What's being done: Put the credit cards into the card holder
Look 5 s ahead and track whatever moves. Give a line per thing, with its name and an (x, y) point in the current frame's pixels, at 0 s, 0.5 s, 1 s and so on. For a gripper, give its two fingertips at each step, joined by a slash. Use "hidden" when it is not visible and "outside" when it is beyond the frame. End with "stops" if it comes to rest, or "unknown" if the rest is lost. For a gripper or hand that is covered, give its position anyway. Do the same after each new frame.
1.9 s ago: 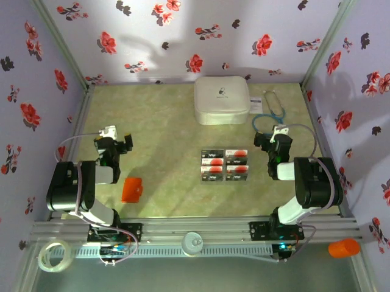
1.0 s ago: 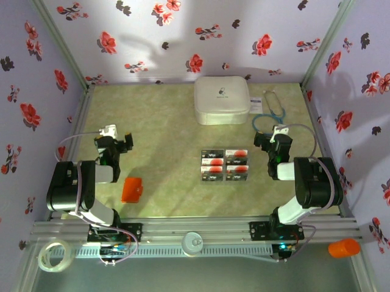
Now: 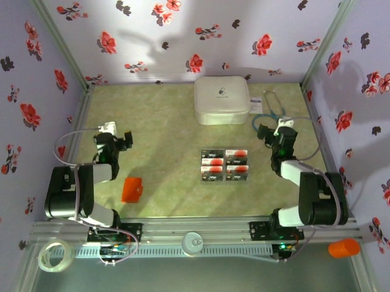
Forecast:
clear stand with credit cards: (224, 166) (224, 166) (224, 166) (224, 166) (224, 163) (223, 156) (220, 147) (220, 146) stops
robot's left gripper: (104, 135)/(126, 132) (98, 120)/(120, 114) (124, 125)/(145, 120) (128, 128)/(150, 124) (129, 129)/(150, 124) (129, 129)/(150, 124) (130, 129)/(151, 125) (128, 131)/(150, 126) (119, 135)/(141, 128) (106, 135)/(126, 125) (106, 134)/(126, 124)
robot's right gripper: (266, 126)/(286, 130) (276, 111)/(296, 122) (232, 160)/(246, 163) (213, 189)/(228, 189) (208, 181)/(224, 181) (208, 172)/(225, 173) (204, 163)/(221, 164) (197, 161)/(212, 162) (166, 175)/(178, 175) (143, 196)/(150, 197) (136, 194)/(142, 196)

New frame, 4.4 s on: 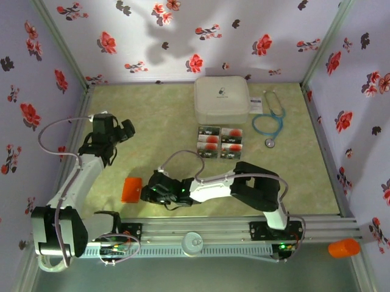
orange card holder: (132, 190) (131, 189) (130, 189) (129, 189) (150, 166) (169, 147) (179, 140) (176, 136) stops
robot's left gripper: (106, 135)/(127, 125) (106, 134)/(126, 124) (106, 134)/(127, 124) (106, 133)/(127, 124) (113, 134)/(132, 125) (134, 131)/(148, 120) (162, 130)/(172, 120) (169, 128)/(176, 119) (172, 125)/(176, 120) (174, 124)/(176, 122) (172, 127)/(173, 127)
robot's right gripper: (143, 194)/(150, 196) (137, 194)/(143, 197) (135, 195)/(140, 198) (136, 195)/(136, 196) (153, 175)/(153, 175) (179, 151)/(179, 151) (188, 145)/(188, 145) (184, 140)/(184, 140) (183, 140)/(184, 140) (184, 141)/(184, 141) (196, 141)/(202, 145)

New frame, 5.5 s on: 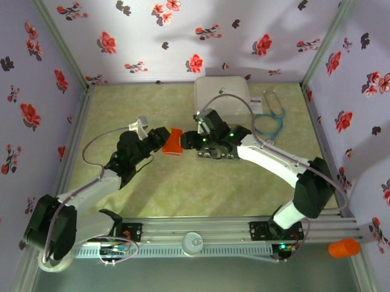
orange card holder: (173, 142) (174, 143) (174, 149) (175, 143) (177, 138) (178, 133) (180, 129) (182, 125) (182, 118) (184, 118) (187, 119)
robot's left gripper: (170, 130)/(171, 129) (171, 132)/(171, 131) (172, 137)/(172, 136) (172, 132)/(172, 131) (174, 122)/(175, 121) (174, 118)/(174, 117) (174, 117)/(175, 117) (175, 114)/(175, 113) (175, 106)/(175, 106) (177, 107)/(177, 106) (179, 109)/(179, 108)
robot's right gripper: (183, 142)/(195, 142) (178, 142)/(190, 142) (182, 149)/(185, 149) (208, 157)/(212, 157) (193, 135)/(206, 139) (186, 123)/(194, 128) (193, 130)/(196, 133) (192, 126)/(195, 129) (192, 123)/(194, 126) (194, 120)/(195, 123) (199, 115)/(199, 118)

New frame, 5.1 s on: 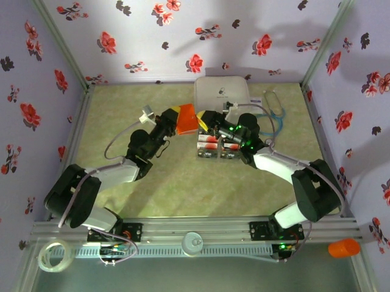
orange card holder: (187, 119) (188, 118) (188, 117) (188, 118) (188, 123) (189, 128) (190, 132) (192, 136) (191, 145) (192, 156) (194, 163)
robot's left gripper: (180, 109)/(180, 108) (181, 107)/(181, 106) (182, 106)/(182, 106) (182, 105)/(182, 104) (179, 121)/(179, 110) (171, 124)/(174, 113) (169, 117)/(186, 109) (166, 132)/(188, 130) (159, 143)/(181, 142) (161, 149)/(183, 150) (164, 156)/(185, 159)
robot's right gripper: (198, 115)/(199, 118) (198, 119)/(198, 122) (197, 117)/(196, 121) (196, 117)/(196, 117) (197, 121)/(197, 121) (198, 126)/(198, 126) (199, 128)/(199, 128) (200, 130)/(200, 131) (201, 140)/(201, 140) (201, 154)/(201, 154) (204, 160)/(205, 160)

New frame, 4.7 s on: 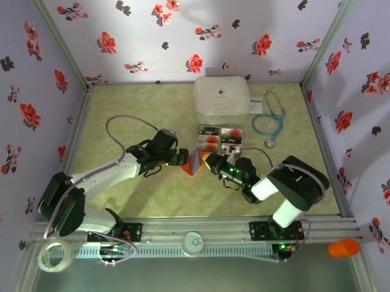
orange card holder: (193, 161) (195, 165) (196, 170) (194, 173) (191, 173) (191, 173) (191, 173) (193, 173) (189, 173) (187, 172) (185, 172)
robot's left gripper: (163, 153)/(184, 155) (165, 158)/(186, 161) (166, 161)/(186, 166) (164, 160)/(185, 165) (161, 161)/(181, 167) (161, 161)/(181, 167) (161, 161)/(181, 168) (164, 162)/(184, 170) (162, 167)/(181, 174) (159, 163)/(179, 169) (158, 167)/(179, 172)
robot's right gripper: (203, 157)/(203, 157) (205, 163)/(205, 163) (207, 167)/(208, 167) (205, 169)/(207, 172) (208, 164)/(212, 170) (209, 158)/(210, 159) (200, 167)/(200, 167) (202, 171)/(202, 171) (202, 172)/(202, 172) (200, 175)/(200, 175) (206, 170)/(206, 170)

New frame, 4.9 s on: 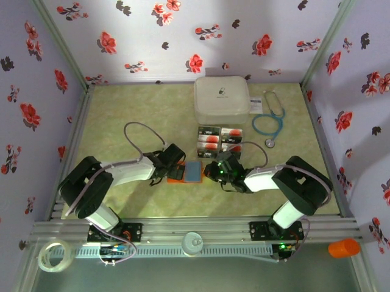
robot's right gripper: (205, 170)/(206, 170) (208, 171)/(208, 171) (211, 162)/(212, 163) (214, 162)/(214, 162) (212, 153)/(212, 154) (199, 160)/(200, 160) (202, 166)/(202, 167) (206, 167)/(206, 167) (197, 159)/(197, 159) (198, 163)/(198, 163) (194, 163)/(194, 164)

